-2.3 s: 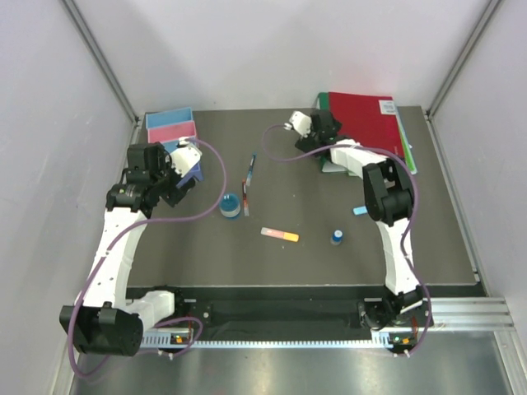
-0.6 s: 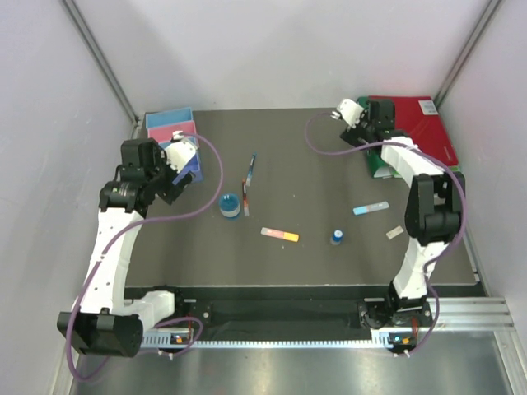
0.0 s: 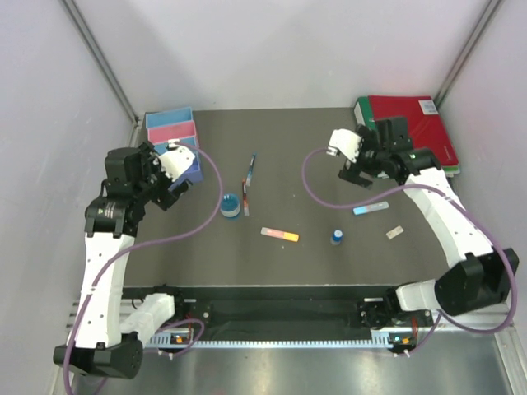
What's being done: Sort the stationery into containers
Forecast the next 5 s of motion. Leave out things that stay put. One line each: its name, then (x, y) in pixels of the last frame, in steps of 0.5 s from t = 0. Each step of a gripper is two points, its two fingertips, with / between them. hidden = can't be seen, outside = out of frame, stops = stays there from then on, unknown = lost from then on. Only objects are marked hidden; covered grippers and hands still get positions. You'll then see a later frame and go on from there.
blue and pink four-compartment organizer: (174, 148) (174, 148) (174, 148) (174, 148) (174, 148) (173, 148) (173, 150) (174, 152) (187, 155) (213, 153) (231, 151)
blue pen: (251, 170) (251, 170) (251, 170) (251, 170) (251, 170) (251, 170) (251, 170) (251, 170) (251, 170) (259, 170) (268, 169)
robot's left gripper: (147, 163)/(173, 187) (157, 176)/(181, 196) (163, 143)/(186, 159) (177, 133)/(190, 149) (171, 137)/(181, 153) (174, 152)/(181, 167) (177, 156)/(182, 166) (181, 163)/(181, 164) (199, 166)/(199, 167) (224, 164)/(225, 164) (244, 164)/(245, 165)
robot's right gripper: (355, 176)/(366, 146) (344, 189)/(354, 157) (343, 190)/(354, 158) (344, 192)/(354, 162) (343, 191)/(354, 161) (343, 191)/(354, 160) (341, 188)/(352, 158) (340, 189)/(350, 158) (339, 187)/(350, 156) (341, 187)/(352, 155) (341, 191)/(353, 160)

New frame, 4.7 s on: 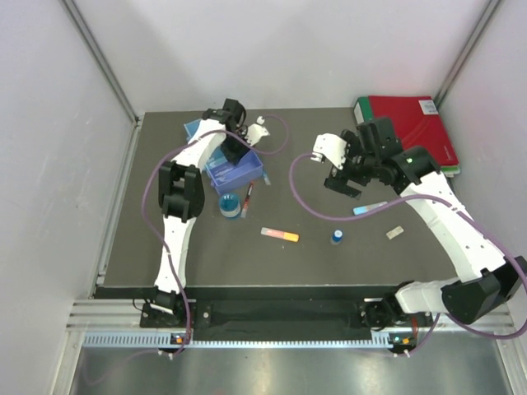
blue and pink four-compartment organizer: (224, 152) (227, 150) (211, 147) (218, 140) (227, 138) (245, 142) (258, 149) (264, 156) stops
blue pen: (263, 170) (269, 169) (269, 169) (270, 169) (272, 168) (277, 171) (286, 180) (291, 188) stops
red pen: (247, 200) (249, 201) (249, 201) (249, 201) (249, 201) (249, 201) (253, 204) (256, 208) stops
robot's left gripper: (236, 165)/(236, 165) (242, 163)/(242, 163) (225, 156)/(225, 156) (232, 148)/(233, 149) (242, 145)/(243, 147) (258, 153)/(259, 154) (272, 167)/(273, 169) (275, 165)/(284, 176) (274, 151)/(283, 162) (244, 129)/(256, 141) (210, 134)/(223, 143)
robot's right gripper: (342, 187)/(353, 155) (338, 186)/(352, 157) (324, 169)/(341, 146) (324, 168)/(342, 145) (327, 167)/(346, 143) (328, 168)/(347, 144) (329, 170)/(349, 146) (330, 174)/(349, 150) (329, 176)/(349, 153) (320, 177)/(340, 157) (300, 159)/(319, 142)

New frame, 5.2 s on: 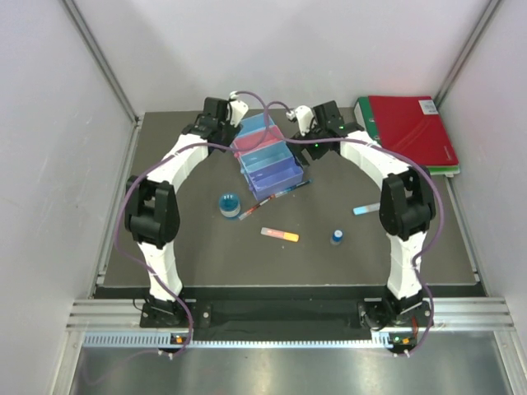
blue and pink four-compartment organizer: (265, 157) (267, 155) (272, 150) (278, 148) (278, 148) (281, 149) (284, 150) (287, 157) stops
robot's left gripper: (209, 132)/(223, 142) (205, 132)/(218, 141) (203, 131)/(217, 140) (203, 133)/(216, 141) (212, 121)/(225, 128) (225, 121)/(236, 128) (230, 128)/(238, 136) (232, 152)/(240, 159) (232, 156)/(239, 163) (225, 144)/(232, 150) (231, 143)/(238, 150)
robot's right gripper: (297, 164)/(315, 147) (302, 163)/(320, 146) (313, 150)/(331, 132) (313, 146)/(332, 127) (303, 139)/(322, 120) (307, 148)/(327, 129) (308, 147)/(329, 128) (315, 149)/(337, 132) (339, 158)/(362, 144) (334, 168)/(356, 155) (321, 171)/(342, 158)

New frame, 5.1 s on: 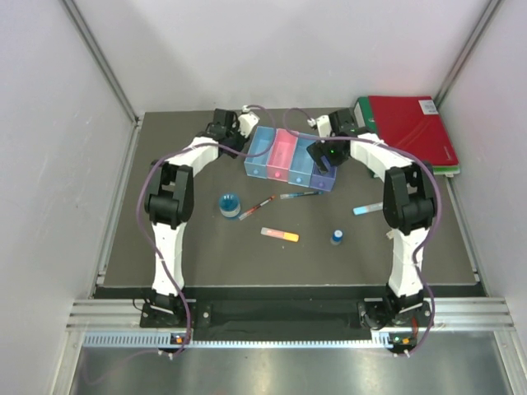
robot's left gripper: (232, 145)/(239, 151) (235, 151)/(242, 156) (235, 162)/(241, 167) (236, 168)/(241, 173) (233, 170)/(239, 174) (226, 164)/(233, 168) (218, 150)/(227, 158) (217, 198)/(226, 217) (218, 193)/(225, 216) (229, 191)/(233, 213) (231, 195)/(233, 211)
robot's right gripper: (320, 171)/(341, 158) (318, 168)/(338, 155) (318, 167)/(337, 152) (317, 165)/(335, 149) (315, 163)/(333, 147) (310, 163)/(328, 146) (316, 155)/(333, 133) (331, 159)/(349, 132) (336, 168)/(355, 140) stops

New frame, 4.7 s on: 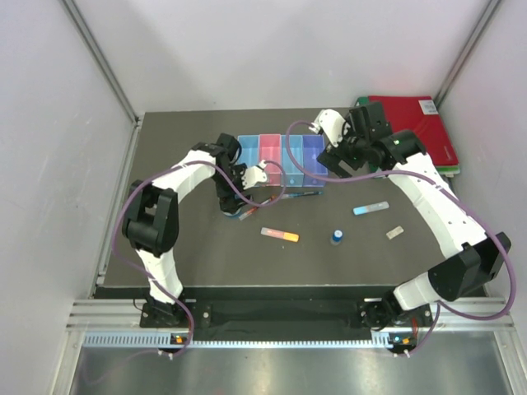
blue jar with white label: (230, 206) (231, 204) (231, 204) (231, 204) (231, 204) hidden (258, 151) (271, 154) (285, 152) (287, 148) (287, 154)
robot's left gripper: (231, 192)/(234, 213) (231, 194)/(232, 212) (227, 193)/(227, 212) (229, 195)/(229, 212) (228, 195)/(229, 212) (225, 164)/(229, 185) (227, 149)/(240, 171) (257, 144)/(271, 168) (272, 143)/(284, 169) (275, 139)/(288, 165) (278, 146)/(289, 172)
robot's right gripper: (337, 170)/(355, 143) (337, 173)/(355, 146) (336, 173)/(355, 146) (336, 173)/(355, 146) (337, 175)/(355, 148) (331, 176)/(352, 152) (322, 167)/(336, 147) (298, 153)/(294, 152) (300, 154)/(289, 152) (297, 157)/(286, 155) (295, 156)/(285, 154)

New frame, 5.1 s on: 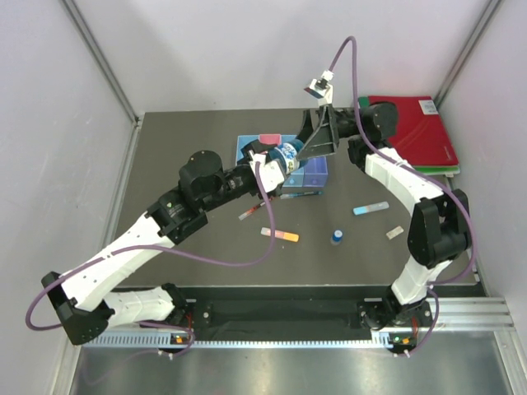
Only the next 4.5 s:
blue jar with white label: (287, 156) (287, 154) (287, 154) (287, 154) (289, 153) (294, 151) (300, 148) (299, 152) stops
robot's left gripper: (278, 146)/(289, 172) (277, 143)/(289, 169) (277, 144)/(290, 169) (277, 144)/(290, 169) (278, 142)/(292, 167) (283, 139)/(297, 164) (290, 136)/(304, 163) (288, 139)/(301, 167) (287, 141)/(300, 169) (264, 144)/(282, 179)
robot's right gripper: (295, 156)/(285, 155) (293, 156)/(287, 155) (294, 156)/(287, 154) (296, 156)/(288, 153) (297, 153)/(290, 150) (300, 153)/(291, 151) (306, 157)/(294, 152) (305, 157)/(295, 153) (304, 159)/(295, 155) (308, 161)/(298, 155)

